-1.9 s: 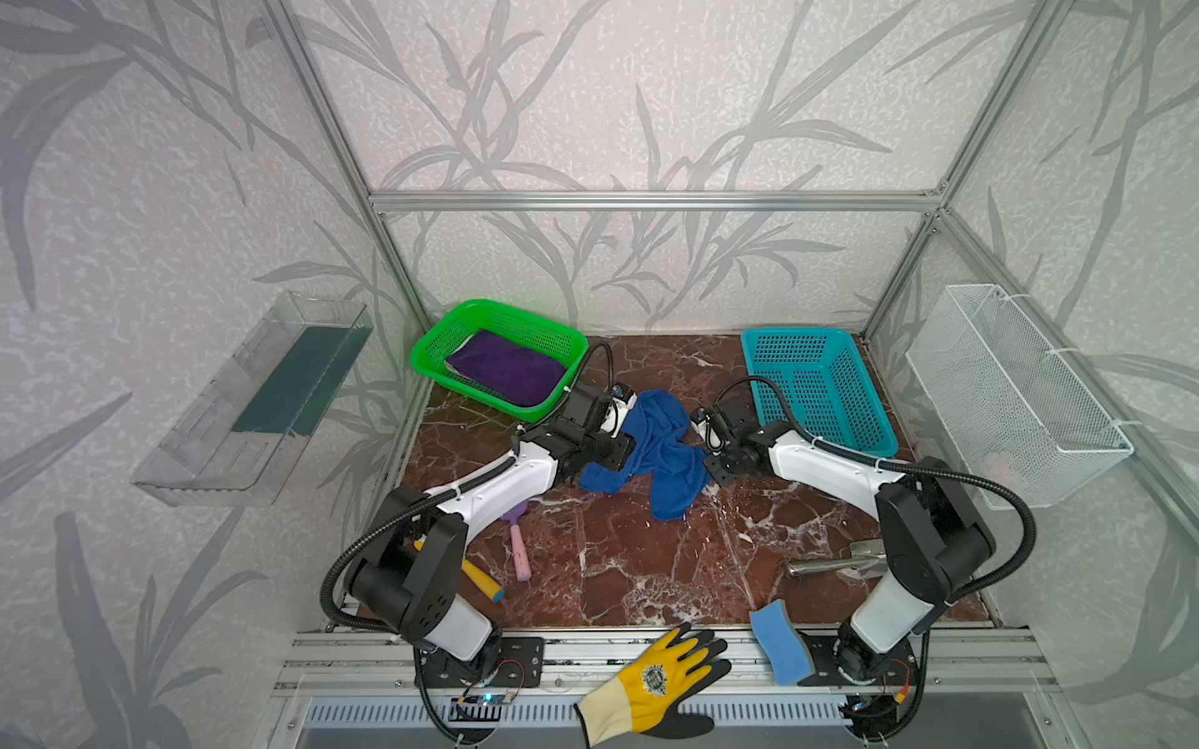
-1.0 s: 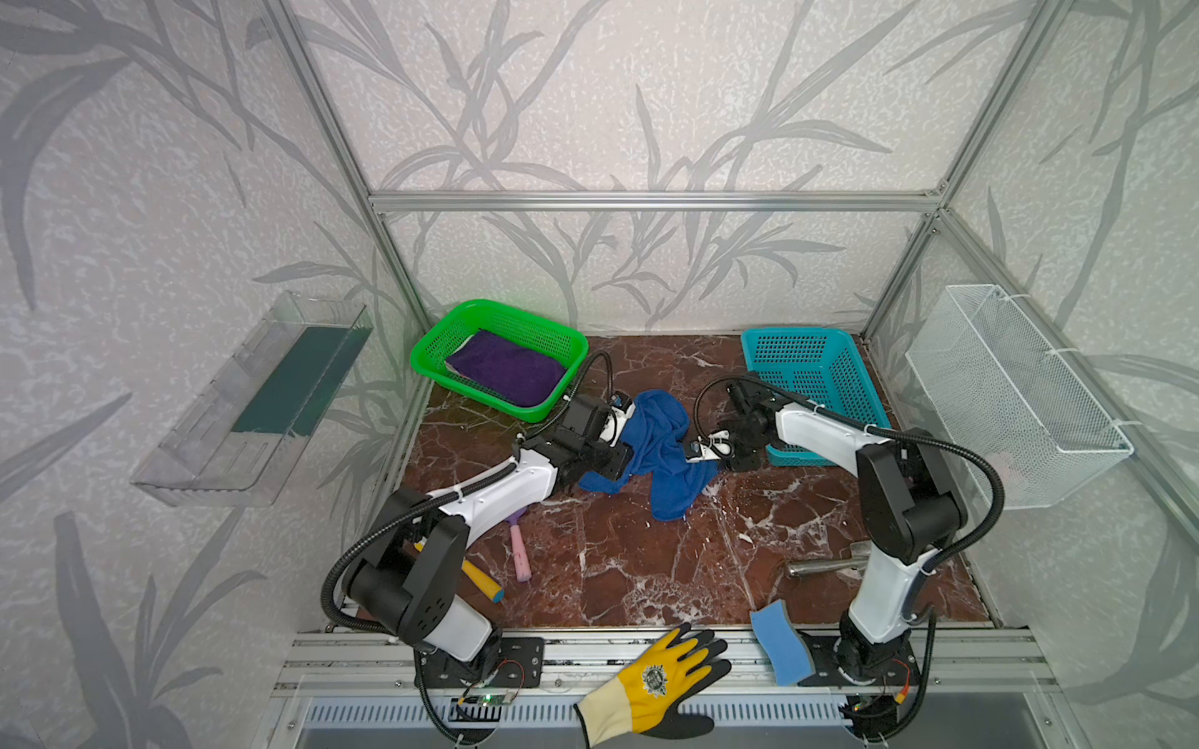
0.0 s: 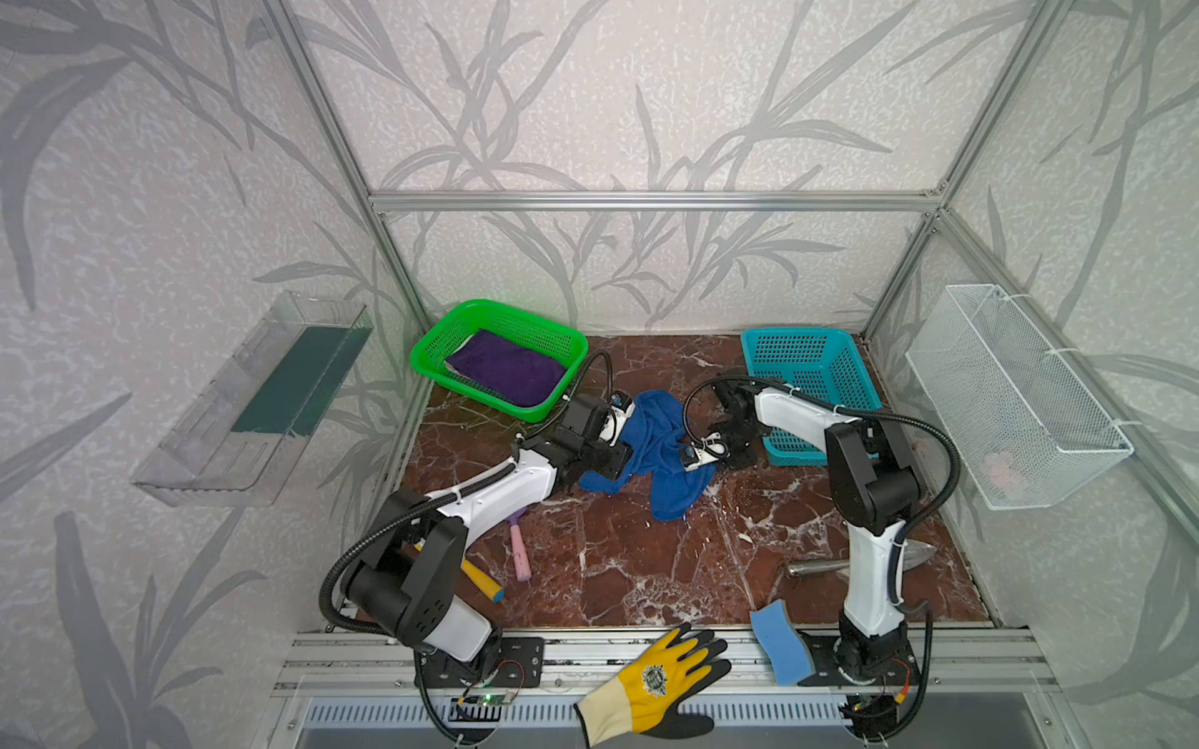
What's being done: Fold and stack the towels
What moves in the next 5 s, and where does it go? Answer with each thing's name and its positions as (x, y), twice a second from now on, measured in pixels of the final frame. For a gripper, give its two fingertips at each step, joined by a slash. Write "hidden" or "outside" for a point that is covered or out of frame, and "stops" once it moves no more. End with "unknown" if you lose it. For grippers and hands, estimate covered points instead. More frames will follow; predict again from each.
blue towel: (656, 453) (652, 453) (648, 448) (652, 448) (649, 446) (645, 444) (644, 444) (648, 438) (634, 393) (631, 364) (644, 407)
left gripper: (611, 476)/(620, 466) (607, 477)/(616, 468) (605, 494)/(614, 483) (631, 517)/(641, 504) (653, 524)/(663, 512) (674, 530)/(685, 521) (678, 532)/(689, 522) (663, 511)/(669, 506) (613, 375)/(617, 373) (563, 295)/(566, 295) (530, 337)/(534, 340)
right gripper: (714, 464)/(723, 470) (706, 461)/(712, 464) (674, 397)/(678, 401) (671, 395)/(674, 399) (672, 395)/(675, 399) (672, 395)/(676, 399) (673, 395)/(676, 399) (680, 393)/(684, 397) (709, 334)/(713, 337) (741, 300)/(743, 304) (784, 330)/(784, 335)

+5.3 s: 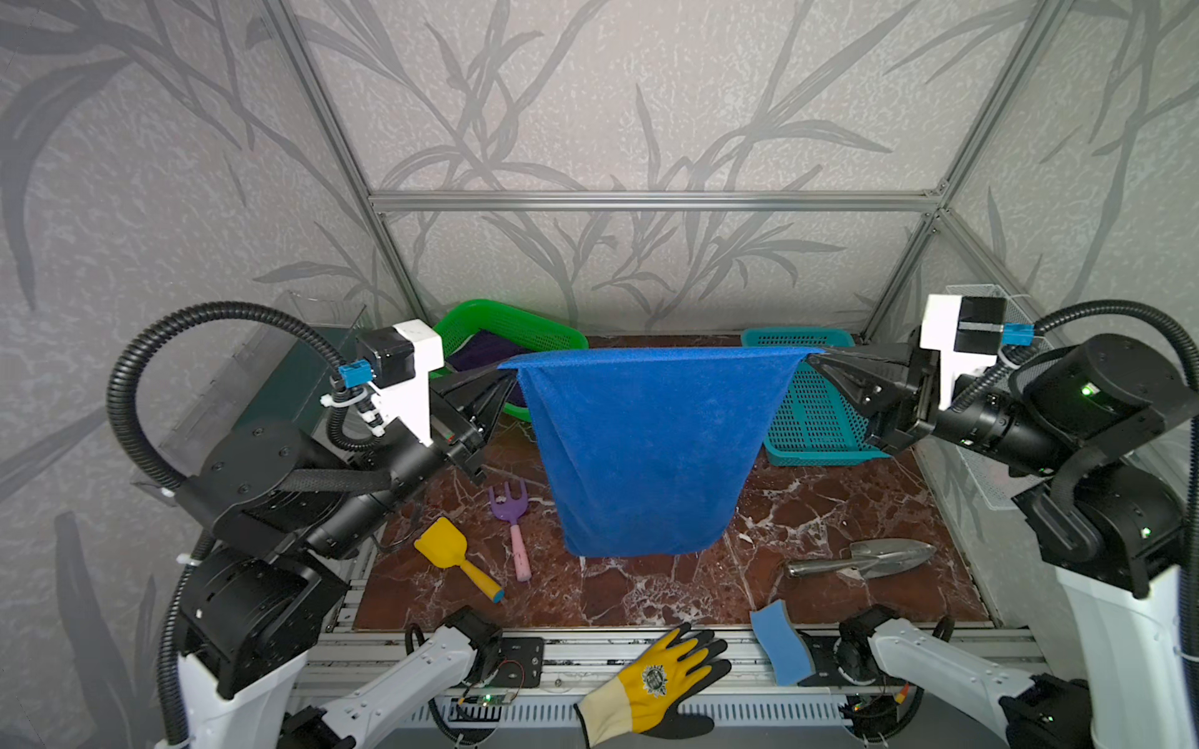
blue towel: (652, 440) (652, 429) (647, 385) (665, 329) (678, 346) (678, 399) (666, 383) (647, 378) (637, 401) (638, 414) (640, 418)
left gripper: (513, 367)/(517, 373) (534, 305)/(539, 310) (581, 246)/(585, 250) (571, 245)/(575, 249) (552, 269)/(556, 274) (539, 289)/(544, 295) (560, 247)/(564, 250) (580, 237)/(583, 241) (589, 284)/(592, 286) (594, 311)/(598, 313) (594, 323)/(598, 325)
right gripper: (811, 352)/(809, 358) (791, 307)/(789, 312) (769, 266)/(768, 272) (794, 257)/(792, 262) (821, 264)/(819, 270) (835, 276)/(831, 282) (786, 240)/(785, 245) (727, 238)/(728, 243) (701, 298)/(703, 301) (703, 328)/(704, 332) (712, 334)/(714, 338)

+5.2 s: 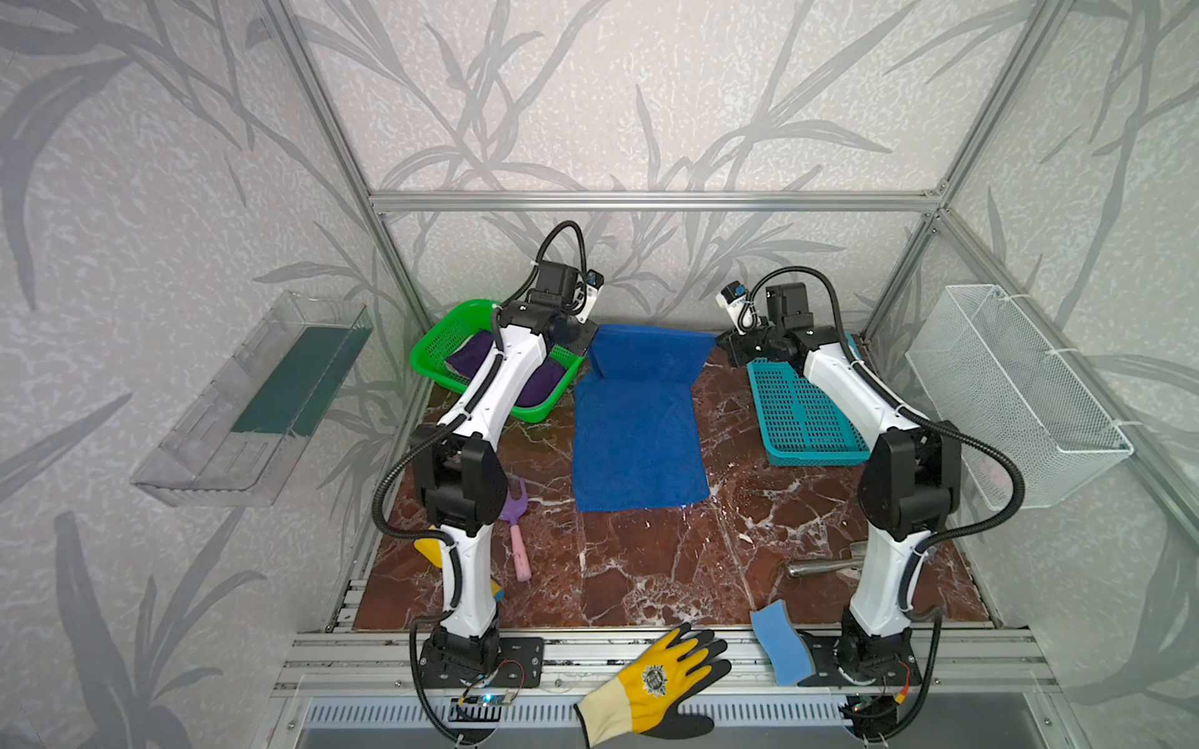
blue towel: (641, 419) (641, 429) (641, 438) (640, 447) (640, 453) stops
left gripper: (594, 328)/(598, 330) (591, 372)/(594, 374) (588, 416)/(590, 419) (586, 443)/(588, 446) (584, 444)/(586, 448) (583, 448)/(585, 451) (583, 481)/(585, 485) (580, 507)/(582, 511) (583, 515)/(587, 513) (590, 517)/(595, 509) (600, 526)/(604, 522)
right gripper: (716, 337)/(717, 341) (714, 380)/(716, 383) (713, 422)/(715, 426) (712, 450)/(713, 454) (711, 456)/(713, 460) (710, 463)/(712, 467) (709, 489)/(710, 492) (712, 502)/(715, 506) (702, 500)/(707, 504) (688, 494)/(695, 499) (694, 503)/(699, 507)

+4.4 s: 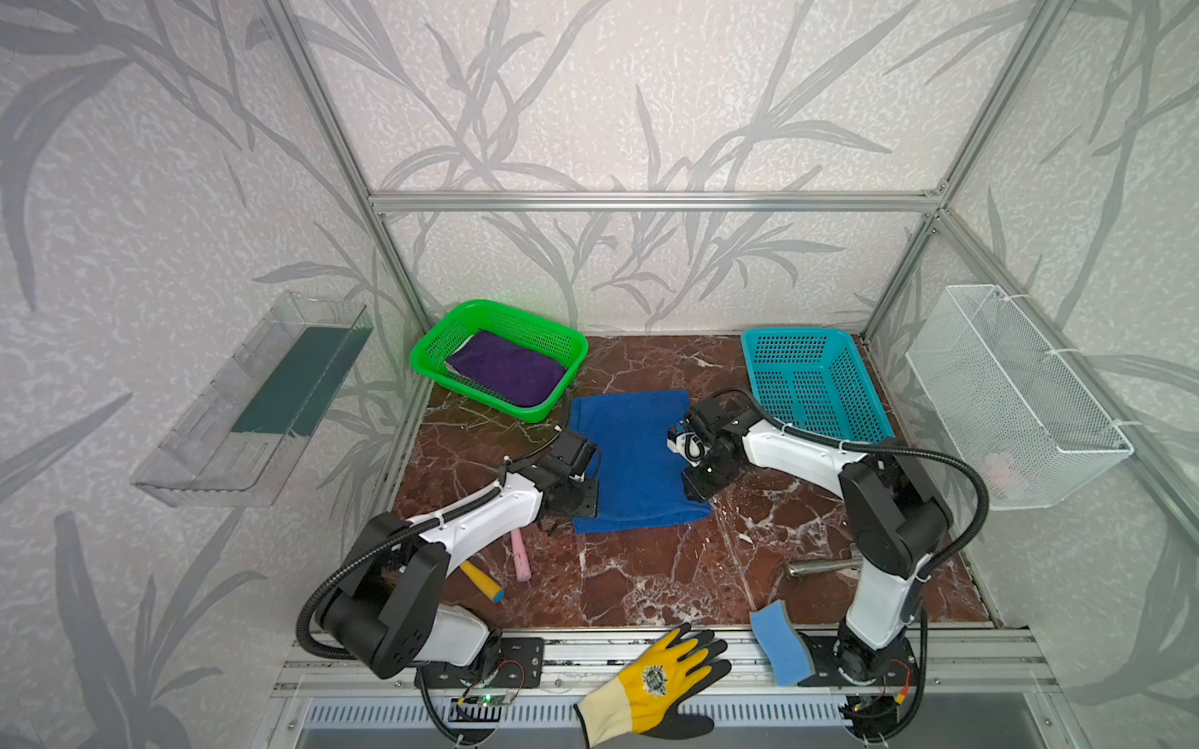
blue towel: (637, 461) (637, 461) (658, 470) (669, 479) stops
left gripper: (588, 515)/(594, 506) (598, 524)/(601, 521) (609, 534)/(613, 530) (611, 517)/(618, 506) (598, 436)/(607, 429) (608, 425)/(618, 418) (606, 419)/(618, 414) (605, 418)/(616, 415) (605, 419)/(616, 416) (603, 416)/(614, 412) (604, 410)/(616, 406)
right gripper: (688, 492)/(695, 498) (689, 500)/(695, 504) (710, 517)/(716, 521) (719, 513)/(729, 519) (719, 444)/(729, 453) (713, 444)/(722, 451) (704, 454)/(714, 461) (704, 457)/(713, 464) (702, 459)/(712, 466) (702, 461)/(712, 468) (707, 436)/(717, 444)

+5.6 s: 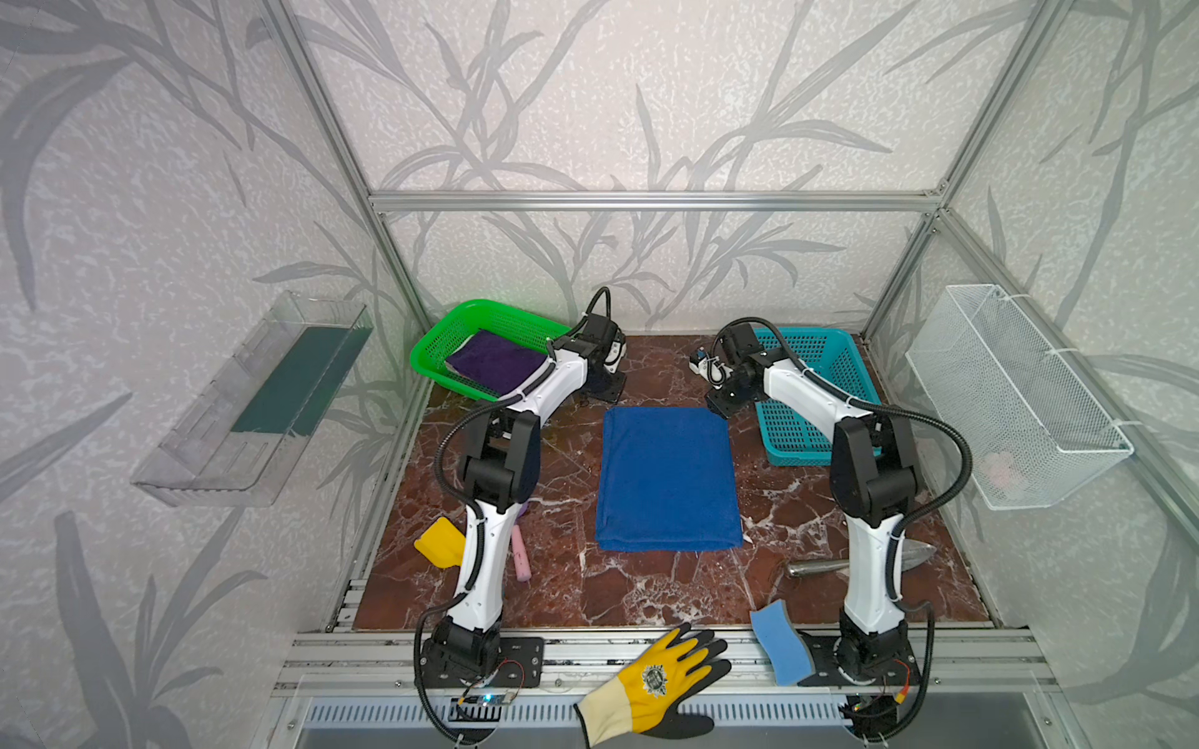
blue towel: (669, 479) (669, 479) (669, 479) (668, 479) (661, 480) (656, 481) (655, 480) (655, 478) (654, 476) (643, 468) (631, 459)
left gripper: (605, 403)/(618, 399) (608, 410)/(621, 408) (607, 413)/(620, 411) (606, 415)/(618, 414) (599, 421)/(606, 419) (594, 423)/(599, 421) (593, 422)/(599, 421) (593, 421)/(598, 419) (592, 420)/(598, 418) (588, 412)/(594, 410) (584, 405)/(589, 403)
right gripper: (712, 408)/(723, 416) (710, 408)/(721, 416) (710, 408)/(721, 416) (709, 403)/(720, 410) (699, 397)/(711, 404) (690, 401)/(701, 406) (688, 402)/(698, 407) stops

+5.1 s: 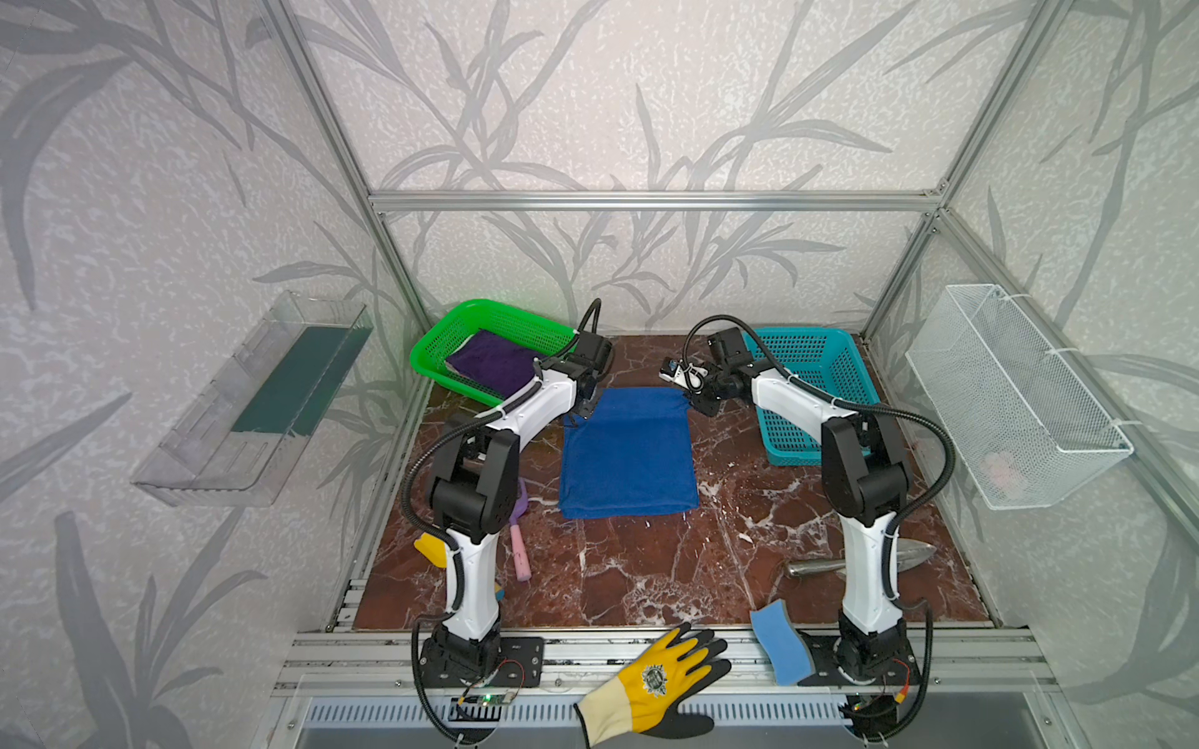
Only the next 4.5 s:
blue towel: (628, 457) (628, 464) (629, 471) (629, 477) stops
left gripper: (583, 403)/(588, 401) (581, 420)/(586, 418) (579, 438)/(584, 436) (577, 455)/(583, 453) (579, 480)/(584, 478) (577, 493)/(583, 491) (578, 503)/(584, 501) (573, 509)/(580, 506) (569, 516)/(576, 510) (579, 513)/(588, 506)
right gripper: (688, 399)/(691, 403) (691, 415)/(694, 419) (694, 431)/(698, 435) (697, 448)/(701, 451) (699, 469)/(703, 473) (700, 483)/(704, 486) (697, 497)/(701, 501) (698, 501)/(704, 506) (699, 505)/(706, 510) (682, 496)/(691, 504)

